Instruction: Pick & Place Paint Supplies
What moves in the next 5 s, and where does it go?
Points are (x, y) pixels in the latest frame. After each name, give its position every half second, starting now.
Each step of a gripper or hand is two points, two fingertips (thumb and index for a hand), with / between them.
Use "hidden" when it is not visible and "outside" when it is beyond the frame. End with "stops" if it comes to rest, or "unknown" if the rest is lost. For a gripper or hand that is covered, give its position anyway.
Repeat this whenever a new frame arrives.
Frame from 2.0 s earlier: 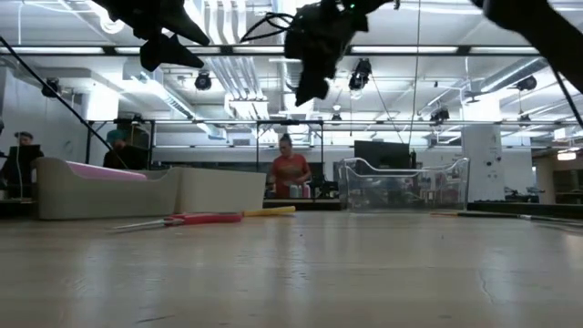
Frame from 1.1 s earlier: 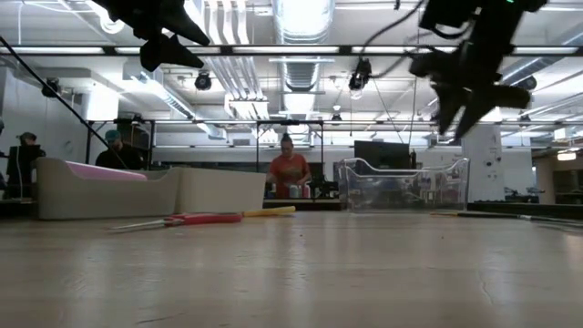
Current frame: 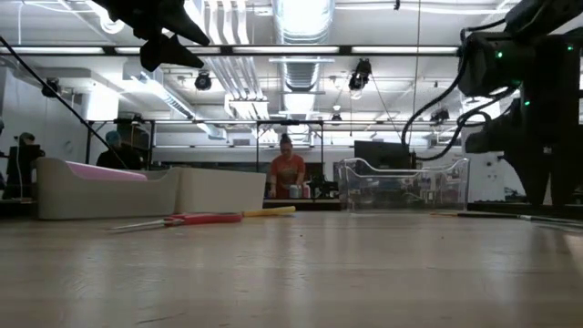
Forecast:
thin dark paintbrush with silver ferrule: (548, 219) (548, 219) (548, 219) (548, 220) (546, 220) (537, 210) (496, 179) (403, 117) (321, 90) (259, 112) hidden
robot's right gripper: (540, 206)/(559, 205) (549, 222)/(569, 220) (538, 223)/(557, 223) (541, 223)/(546, 223) (543, 223)/(544, 223) (535, 210)/(536, 210) (491, 180)/(492, 180) (387, 115)/(387, 115) (330, 84)/(330, 84) (260, 113)/(259, 113) (228, 147)/(228, 147)

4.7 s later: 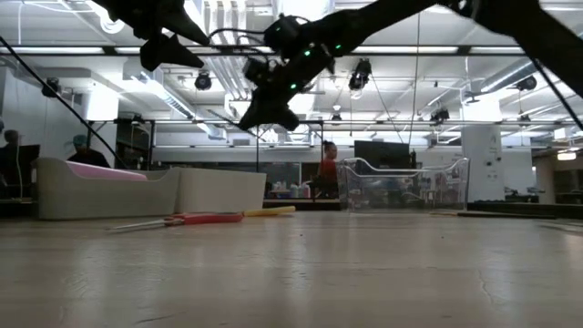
robot's right gripper: (241, 125)/(241, 125) (224, 157)/(224, 156) (227, 164)/(225, 161) (227, 164)/(225, 159) (245, 136)/(245, 136) (302, 99)/(305, 102) (369, 90)/(373, 93) (467, 129)/(473, 130) (516, 178)/(522, 177) (495, 190)/(509, 190) (500, 216)/(516, 218)

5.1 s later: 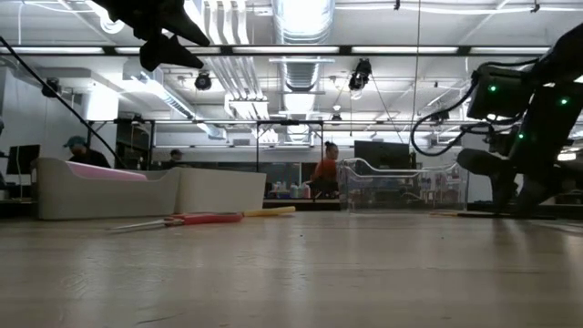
black paintbrush with gold ferrule: (493, 215) (471, 219) (469, 219) (469, 219) (469, 219) (469, 219) (466, 218) (465, 218) (437, 188) (401, 150) (352, 125)
robot's right gripper: (500, 217)/(516, 219) (454, 189)/(465, 194) (433, 180)/(434, 182) (436, 210)/(436, 211) (447, 220)/(447, 221) (451, 229)/(450, 228) (450, 228)/(450, 228) (449, 227)/(449, 227) (434, 215)/(434, 215) (394, 165)/(393, 165) (340, 111)/(340, 111)

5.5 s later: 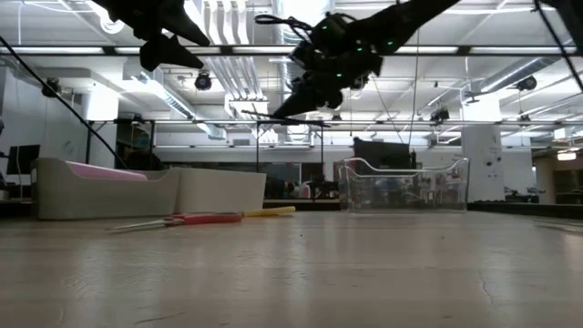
black paintbrush with gold ferrule: (286, 119) (240, 133) (223, 151) hidden hidden hidden hidden hidden hidden hidden hidden
black cylindrical bottle: hidden hidden (383, 14) (335, 47) (287, 80) (244, 88) (203, 90) (169, 84) (204, 78) (255, 68) hidden
human hand: outside outside outside outside (305, 2)/(162, 69) (285, 12)/(120, 67) (261, 25)/(67, 64) (233, 31)/(29, 56) (234, 30)/(25, 53) outside outside
robot's right gripper: (276, 114)/(276, 114) (232, 128)/(232, 128) (213, 145)/(213, 145) (216, 168)/(216, 168) (215, 170)/(215, 170) (209, 165)/(209, 165) (209, 166)/(209, 166) (209, 166)/(209, 166) (211, 169)/(207, 163) (210, 139)/(208, 138) (256, 134)/(252, 137)

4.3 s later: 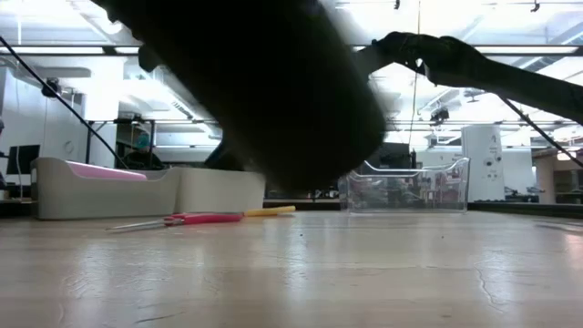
robot's right gripper: (210, 162)/(207, 158) (231, 126)/(229, 127) (265, 145)/(260, 149) (275, 175)/(269, 176) (291, 146)/(286, 150) (311, 154)/(308, 157) (297, 162)/(291, 160) (315, 144)/(316, 144) (407, 127)/(413, 134) (493, 140)/(507, 151) outside

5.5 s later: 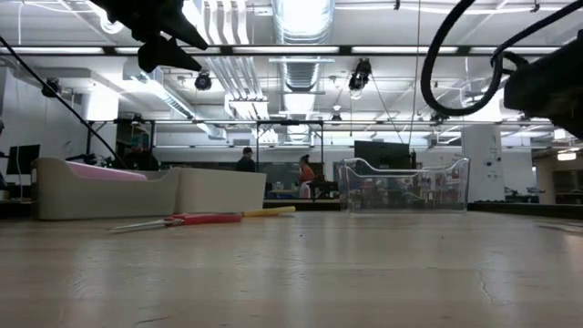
green-handled scissors: (579, 229) (579, 229) (579, 229) (579, 225) (579, 219) (487, 103) (453, 75) (419, 56) (384, 72) (394, 105) (396, 134)
robot's right gripper: outside outside outside outside outside (550, 126)/(552, 128) (416, 56)/(417, 57) (404, 49)/(406, 49) (366, 67)/(367, 67) (384, 113)/(385, 113) (422, 156)/(421, 156)

